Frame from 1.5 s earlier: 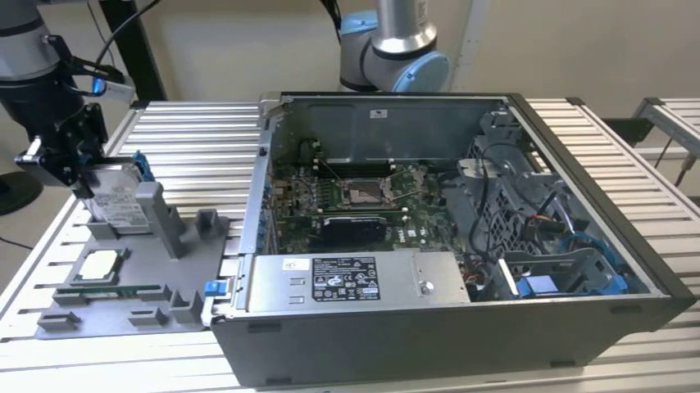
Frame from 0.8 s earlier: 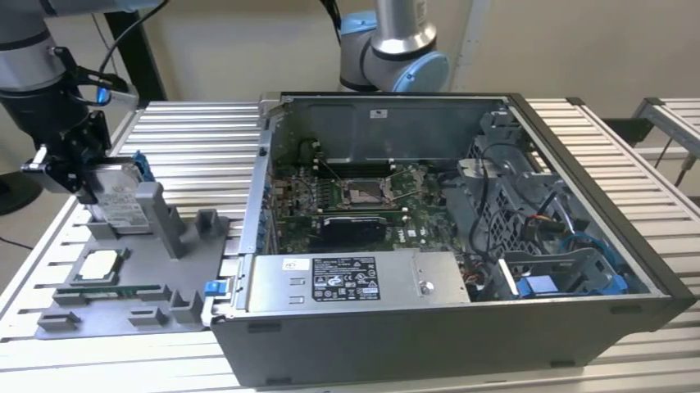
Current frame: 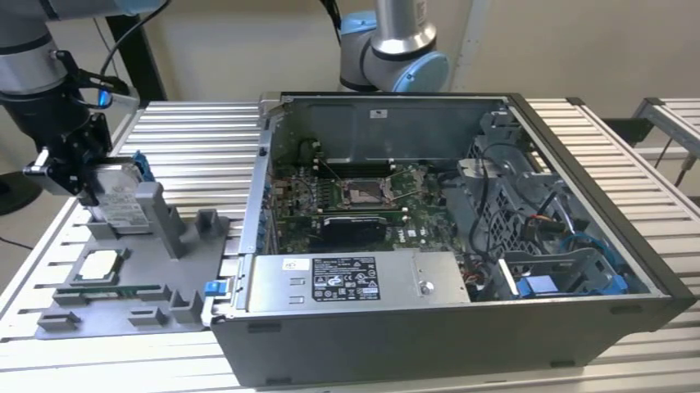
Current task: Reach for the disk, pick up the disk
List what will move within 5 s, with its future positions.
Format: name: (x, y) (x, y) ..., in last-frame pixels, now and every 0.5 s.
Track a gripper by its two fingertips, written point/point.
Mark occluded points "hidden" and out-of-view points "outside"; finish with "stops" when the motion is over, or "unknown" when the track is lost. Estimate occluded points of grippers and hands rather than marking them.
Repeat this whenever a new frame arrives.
hard disk in blue caddy: (124, 198) (124, 198) (124, 198) (124, 198) (123, 196) (121, 194) (120, 191) (119, 189) (117, 186) (116, 183) (114, 179)
gripper: (108, 169)/(82, 210) (100, 195)/(100, 195) (100, 195)/(100, 195) (100, 195)/(100, 195) (99, 194)/(99, 194) (97, 191)/(97, 191) (96, 188)/(96, 188) (94, 186)/(94, 186) (92, 183)/(92, 183) (91, 180)/(91, 180) (89, 177)/(89, 177)

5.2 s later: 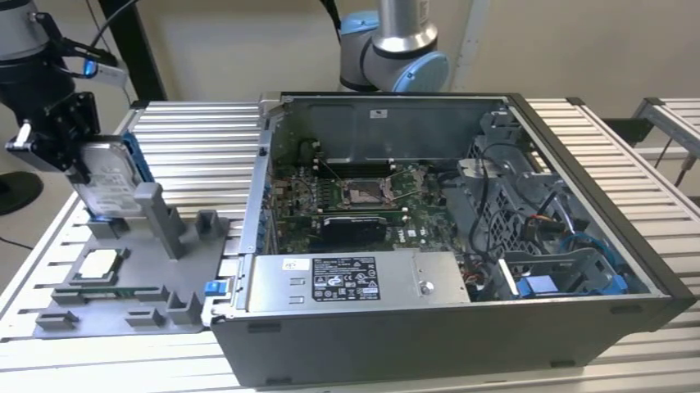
hard disk in blue caddy: (114, 178) (112, 175) (110, 172) (109, 168) (107, 165) (104, 161) (103, 158) (101, 155) (100, 152) (98, 149) (96, 146)
gripper: (88, 176)/(88, 176) (86, 172)/(86, 172) (84, 169)/(84, 169) (81, 165)/(81, 165) (79, 161)/(79, 161) (77, 158)/(77, 158) (75, 155)/(75, 155) (74, 152)/(74, 152) (72, 149)/(72, 149) (70, 146)/(70, 146) (68, 143)/(68, 143)

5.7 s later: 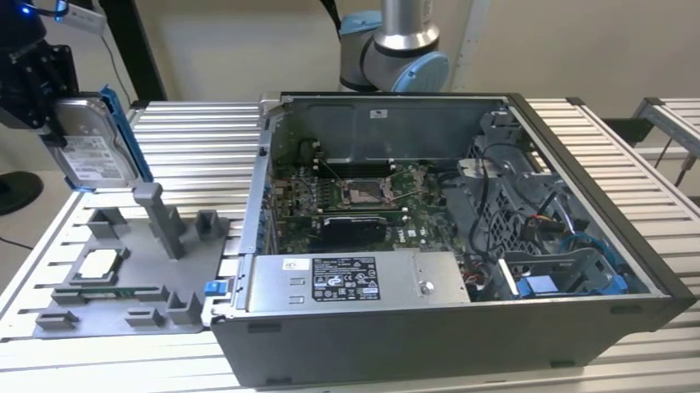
hard disk in blue caddy: (93, 141) (91, 137) (89, 133) (87, 129) (85, 125) (83, 122) (81, 119) (79, 116) (78, 114) (76, 111) (74, 108)
gripper: (66, 139)/(66, 139) (64, 135)/(64, 135) (61, 131)/(61, 131) (58, 126)/(58, 126) (56, 123)/(56, 123) (54, 120)/(54, 120) (53, 117)/(53, 117) (51, 115)/(51, 115) (50, 112)/(50, 112) (48, 109)/(48, 109) (46, 106)/(46, 106)

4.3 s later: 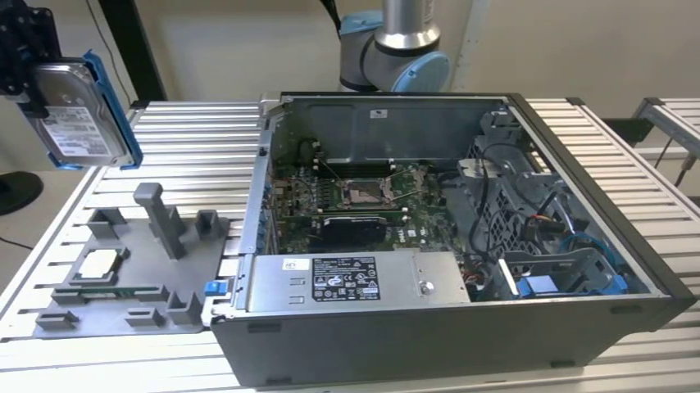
hard disk in blue caddy: (77, 112) (75, 109) (73, 106) (72, 104) (71, 101) (69, 99) (68, 97) (68, 95) (66, 91) (64, 88) (62, 84)
gripper: (48, 110)/(48, 110) (46, 107)/(46, 107) (45, 104)/(45, 104) (43, 102)/(43, 102) (42, 100)/(42, 100) (41, 98)/(41, 98) (40, 96)/(40, 96) (39, 94)/(39, 94) (37, 92)/(37, 92) (36, 89)/(36, 89) (33, 85)/(33, 85)

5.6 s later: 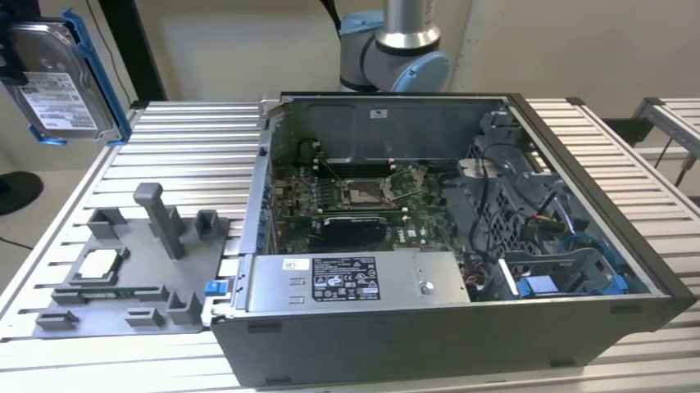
hard disk in blue caddy: (59, 80) (57, 76) (54, 71) (51, 66) (48, 59) (44, 52) (41, 46) (38, 41) (38, 40) (41, 39) (44, 39)
gripper: (29, 79)/(29, 79) (27, 74)/(27, 74) (24, 69)/(24, 69) (21, 65)/(21, 65) (17, 58)/(17, 58) (12, 50)/(12, 50) (8, 43)/(8, 43) (5, 38)/(5, 38) (5, 37)/(5, 37) (8, 37)/(8, 37) (12, 37)/(12, 37)

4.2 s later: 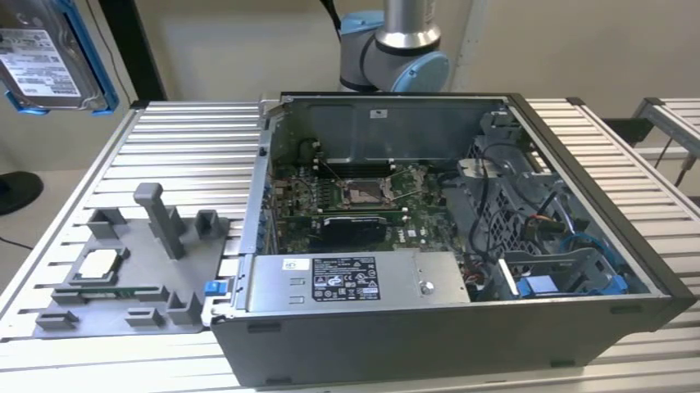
hard disk in blue caddy: (38, 39) (42, 39) (46, 39) (50, 39) (54, 39) (57, 39) (61, 39) (66, 39) (70, 39) (74, 39) (78, 39)
gripper: (6, 37)/(6, 37) (10, 37)/(10, 37) (14, 37)/(14, 37) (19, 37)/(19, 37) (23, 37)/(23, 37) (28, 37)/(28, 37) (32, 37)/(32, 37) (37, 37)/(37, 37) (42, 36)/(42, 36) (47, 36)/(47, 36) (52, 36)/(52, 36)

